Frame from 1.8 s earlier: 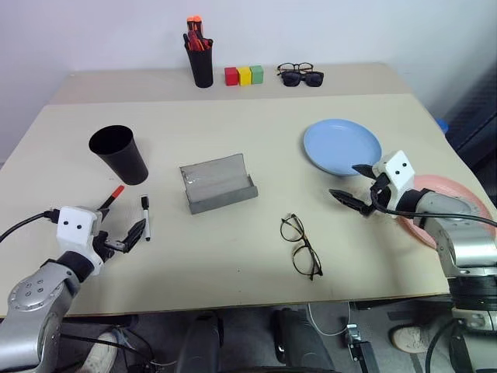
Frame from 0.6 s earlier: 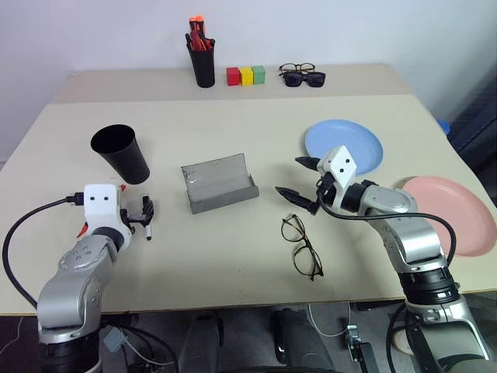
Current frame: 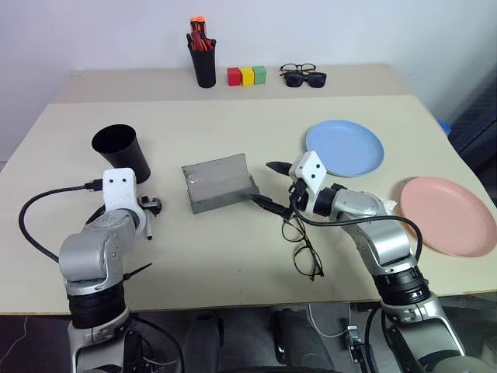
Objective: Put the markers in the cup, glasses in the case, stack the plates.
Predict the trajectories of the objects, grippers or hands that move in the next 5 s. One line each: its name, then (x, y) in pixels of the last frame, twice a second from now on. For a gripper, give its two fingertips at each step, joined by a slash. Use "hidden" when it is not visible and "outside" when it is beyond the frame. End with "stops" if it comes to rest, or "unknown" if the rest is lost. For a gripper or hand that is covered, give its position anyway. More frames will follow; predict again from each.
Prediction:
black and white marker: (146, 218) (159, 191) (123, 130) (100, 110) (109, 133) (121, 158) (122, 157) (118, 159) (126, 157) hidden hidden
red and black marker: (100, 211) hidden (100, 211) (100, 211) (98, 213) (94, 214) (94, 214) (85, 217) (42, 134) (61, 93) (109, 133)
blue plate: (343, 147) (343, 147) (343, 147) (343, 147) (341, 146) (336, 145) (336, 145) (333, 145) (339, 147) stops
crumpled white tissue: (376, 204) (376, 204) (376, 204) (376, 204) (373, 202) (368, 200) (368, 200) (365, 199) (371, 202) stops
left gripper: (141, 205)/(149, 205) (160, 171)/(166, 172) (122, 108)/(128, 109) (94, 89)/(100, 90) (74, 112)/(97, 113) (39, 134)/(89, 136) (79, 181)/(118, 186) (82, 195)/(100, 197) (33, 113)/(42, 113) (50, 71)/(59, 70) (74, 87)/(99, 86)
right gripper: (248, 195)/(266, 164) (244, 197)/(262, 166) (222, 179)/(243, 147) (204, 166)/(228, 136) (200, 166)/(226, 137) (200, 167)/(225, 138) (195, 171)/(220, 140) (196, 173)/(221, 142) (194, 167)/(220, 137) (196, 162)/(222, 133) (198, 161)/(225, 133)

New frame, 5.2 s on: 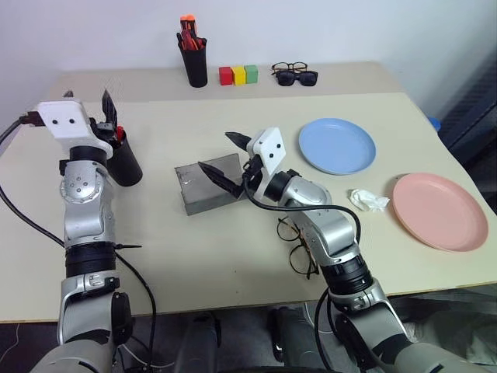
gray glasses case: (212, 185) (212, 185) (213, 186) (221, 196) (225, 205) (225, 205) (225, 205) (224, 205) (222, 206) (229, 206) (237, 205)
tortoiseshell round glasses: (298, 246) (298, 246) (298, 246) (298, 246) (298, 246) (298, 246) (299, 245) (291, 229) (250, 173) (244, 188) (239, 204)
left gripper: (70, 91)/(106, 89) (184, 159)/(209, 183) (203, 195)/(214, 213) (212, 212)/(217, 223) (215, 216)/(216, 236) (199, 215)/(204, 234) (203, 223)/(211, 242) (192, 219)/(203, 236) (167, 207)/(180, 219) (183, 185)/(192, 193) (199, 163)/(203, 167)
right gripper: (198, 162)/(224, 134) (250, 184)/(268, 152) (262, 192)/(280, 158) (279, 196)/(298, 166) (296, 214)/(315, 189) (296, 236)/(316, 220) (293, 240)/(310, 229) (292, 224)/(296, 221) (253, 170)/(257, 163) (252, 187)/(259, 172) (251, 205)/(261, 180)

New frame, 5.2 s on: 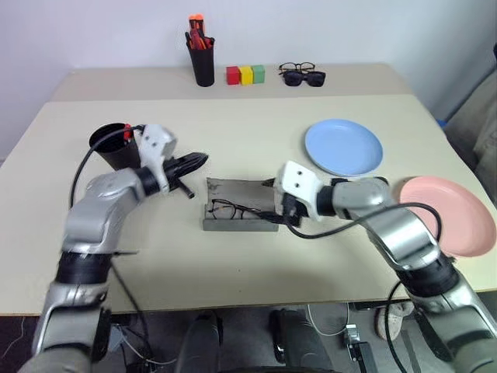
gray glasses case: (240, 205) (237, 209) (235, 214) (236, 219) stops
blue plate: (343, 147) (340, 146) (337, 146) (337, 146) (345, 140) (398, 166) (447, 201) (448, 211) (446, 211) (442, 210) (440, 209)
crumpled white tissue: hidden hidden (369, 200) (369, 200) (369, 200) (369, 200) (370, 201) (372, 201) (382, 203) (408, 210) (418, 213)
left gripper: (205, 155)/(208, 157) (224, 167)/(226, 170) (228, 182)/(231, 185) (222, 185)/(225, 188) (218, 189)/(221, 193) (233, 191)/(236, 195) (245, 192)/(248, 196) (239, 195)/(242, 198) (228, 194)/(232, 197) (206, 189)/(209, 192) (182, 190)/(185, 192)
right gripper: (251, 212)/(262, 183) (270, 220)/(280, 190) (288, 208)/(298, 183) (318, 178)/(324, 163) (327, 165)/(331, 157) (374, 191)/(377, 185) (391, 217)/(403, 204) (356, 209)/(374, 192) (367, 197)/(379, 189) (380, 179)/(402, 169) (365, 166)/(391, 147)

